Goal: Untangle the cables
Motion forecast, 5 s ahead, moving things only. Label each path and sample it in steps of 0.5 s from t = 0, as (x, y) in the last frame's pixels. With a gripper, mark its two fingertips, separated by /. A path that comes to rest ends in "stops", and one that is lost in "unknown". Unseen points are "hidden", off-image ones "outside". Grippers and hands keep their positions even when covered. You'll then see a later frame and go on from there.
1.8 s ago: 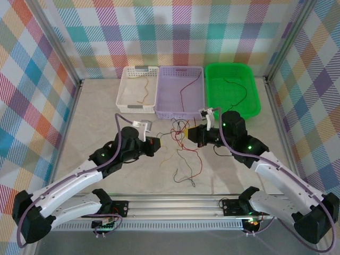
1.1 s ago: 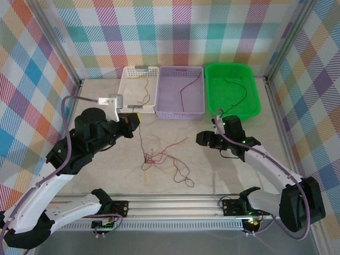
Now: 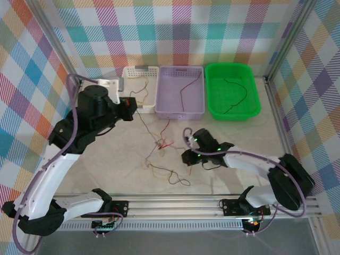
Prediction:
red cable: (173, 147) (204, 136) (235, 124) (247, 117) (231, 118) (202, 97) (188, 87) (180, 91) (176, 94) stops
red cable: (163, 142) (157, 147) (151, 151) (140, 157) (121, 163) (124, 160) (129, 157) stops
yellow cable: (158, 159) (155, 156) (151, 153) (147, 155) (142, 163) (148, 164) (154, 167) stops
black cable: (146, 115) (136, 120) (127, 125) (121, 129) (120, 132) (140, 130) (148, 131) (149, 131) (149, 131) (149, 129) (150, 127)
black cable: (166, 169) (164, 166) (163, 164) (159, 163) (150, 165) (153, 165) (155, 166) stops
robot's left gripper: (135, 100)/(135, 100) (111, 104)/(111, 104) (93, 110)/(93, 110) (97, 115)/(97, 115) (126, 118)/(126, 118) (151, 115)/(151, 115) (153, 114)/(153, 114) (153, 114)/(153, 114) (153, 114)/(153, 114) (154, 115)/(154, 115) (155, 111)/(155, 111)
robot's right gripper: (183, 158)/(183, 158) (228, 138)/(229, 138) (249, 138)/(249, 139) (256, 138)/(256, 139) (244, 127)/(245, 127) (218, 104)/(219, 104) (206, 88)/(207, 88) (193, 88)/(193, 88) (191, 96)/(192, 97) (189, 100)/(195, 100) (190, 80)/(204, 80)

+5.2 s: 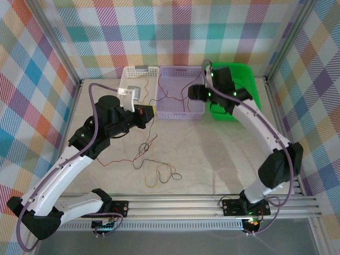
red cable: (130, 156) (140, 156) (141, 156) (140, 156) (139, 158) (135, 160) stops
yellow cable: (155, 167) (158, 162) (158, 162) (159, 160) (169, 150) (203, 117) (202, 80) (184, 73) (166, 85) (143, 98) (144, 106)
black cable: (150, 126) (153, 116) (152, 116) (148, 116) (145, 119) (141, 130) (144, 138) (151, 149) (158, 158) stops
black cable: (156, 166) (163, 163) (163, 163) (163, 163) (165, 160) (172, 143) (168, 144) (170, 157) (173, 162) stops
robot's left gripper: (155, 108)/(155, 108) (150, 100)/(150, 100) (148, 99)/(148, 99) (144, 100)/(144, 100) (138, 106)/(138, 106) (129, 118)/(129, 118) (132, 124)/(132, 124) (144, 128)/(150, 128) (139, 122)/(152, 125) (144, 108)/(157, 112) (148, 105)/(150, 105)
robot's right gripper: (190, 92)/(203, 92) (169, 149)/(177, 147) (159, 150)/(166, 148) (158, 146)/(158, 146) (181, 136)/(182, 136) (218, 106)/(219, 106) (217, 61)/(218, 61) (186, 59)/(186, 59) (169, 60)/(170, 60) (147, 88)/(147, 88) (148, 98)/(148, 98)

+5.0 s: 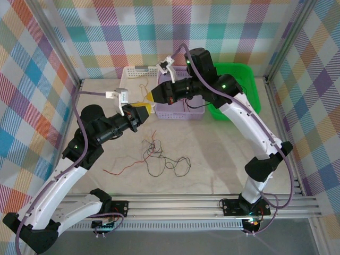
red cable: (135, 159) (135, 159) (135, 159) (135, 159) (135, 159) (135, 159) (135, 159) (135, 159) (135, 159) (139, 159) (161, 158)
yellow cable: (144, 106) (142, 109) (149, 112) (134, 88) (135, 89) (136, 91) stops
black cable: (158, 158) (158, 158) (158, 158) (158, 158) (158, 158) (158, 158) (158, 158) (158, 155) (158, 152) (161, 147) (177, 135)
robot's left gripper: (148, 105)/(150, 105) (149, 105)/(154, 109) (152, 106)/(152, 106) (140, 74)/(140, 74) (135, 56)/(135, 56) (140, 58)/(140, 58) (140, 82)/(148, 80) (129, 78)/(144, 71) (118, 114)/(133, 104) (133, 146)/(148, 140) (138, 157)/(154, 154)
robot's right gripper: (148, 98)/(148, 98) (147, 96)/(147, 96) (149, 99)/(149, 99) (171, 105)/(178, 105) (185, 125)/(193, 121) (186, 145)/(194, 140) (183, 153)/(191, 149) (166, 160)/(176, 157) (161, 161)/(162, 161) (165, 141)/(166, 141) (182, 119)/(182, 119)

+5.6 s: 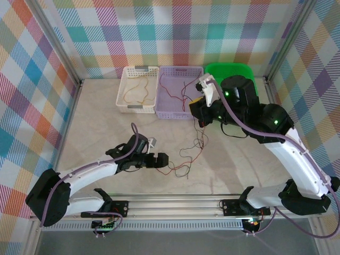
red cable: (186, 157) (165, 157) (166, 157) (154, 148) (131, 141) (119, 131) (116, 125) (137, 123) (148, 119) (147, 120) (143, 123)
black cable: (195, 121) (182, 118) (186, 117) (210, 112) (217, 112) (218, 114) (211, 130) (182, 145) (174, 147) (178, 144) (182, 140)
black cable: (186, 159) (181, 158) (181, 158) (173, 155) (160, 148) (150, 133) (145, 131) (157, 135) (163, 135) (167, 133) (170, 129)
robot's left gripper: (152, 162)/(167, 162) (165, 164)/(180, 169) (171, 164)/(171, 164) (158, 157)/(158, 157) (127, 145)/(128, 145) (118, 136)/(118, 136) (115, 131)/(115, 131) (141, 130)/(141, 130) (150, 125)/(150, 125) (154, 124)/(154, 124) (147, 126)/(147, 126)
robot's right gripper: (190, 104)/(190, 104) (185, 103)/(186, 103) (194, 96)/(194, 96) (254, 86)/(255, 86) (268, 96)/(268, 97) (275, 101)/(275, 101) (271, 101)/(271, 101) (212, 112)/(220, 112) (172, 131)/(179, 125) (158, 126)/(165, 121) (179, 118)/(179, 117)

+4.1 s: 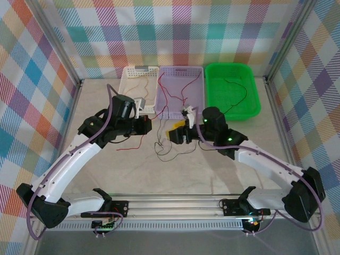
red cable: (150, 118) (146, 121) (142, 123) (131, 130) (125, 127) (149, 109) (172, 90) (184, 85) (187, 89) (188, 93) (188, 93)
black cable: (174, 147) (179, 143) (183, 139) (214, 139) (219, 143) (219, 144) (218, 144) (218, 145) (218, 145) (218, 142) (220, 129)
black cable: (164, 135) (167, 132) (171, 129) (197, 121) (226, 129) (231, 133) (236, 137) (238, 139) (237, 140) (235, 137) (230, 125)
robot's left gripper: (151, 125)/(151, 125) (154, 124)/(154, 124) (143, 129)/(143, 129) (131, 137)/(131, 137) (125, 136)/(125, 136) (135, 121)/(135, 121) (176, 85)/(176, 85) (185, 95)/(185, 95) (185, 99)/(185, 98) (181, 97)/(190, 95) (196, 87)/(209, 86)
robot's right gripper: (167, 132)/(173, 126) (156, 124)/(162, 120) (189, 114)/(190, 114) (232, 114)/(232, 114) (259, 125)/(260, 126) (253, 126)/(253, 127) (250, 125)/(250, 125) (249, 125)/(249, 126) (246, 124)/(246, 124) (243, 123)/(243, 123) (242, 103)/(242, 103)

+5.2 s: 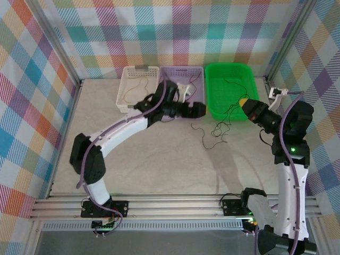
black cable: (219, 126) (226, 126) (223, 126) (223, 124) (225, 119) (226, 121) (231, 114) (245, 102) (238, 80) (234, 73) (233, 86)
black cable: (226, 121) (226, 126) (222, 128) (222, 129) (219, 132) (211, 140) (170, 157) (147, 155) (145, 150) (150, 152) (155, 150)
robot's left gripper: (194, 110)/(206, 110) (205, 141)/(216, 148) (205, 141)/(218, 149) (214, 143)/(225, 152) (222, 136)/(228, 138) (212, 146)/(212, 146) (165, 153)/(165, 153) (138, 144)/(138, 145) (144, 144)/(144, 144) (150, 142)/(150, 142) (155, 141)/(155, 141)
robot's right gripper: (241, 100)/(241, 101) (241, 97)/(241, 97) (239, 98)/(239, 98) (236, 98)/(236, 99) (233, 100)/(233, 100) (242, 99)/(242, 100) (255, 95)/(256, 95) (259, 80)/(260, 80) (259, 47)/(259, 48) (245, 33)/(245, 33) (232, 70)/(233, 70)

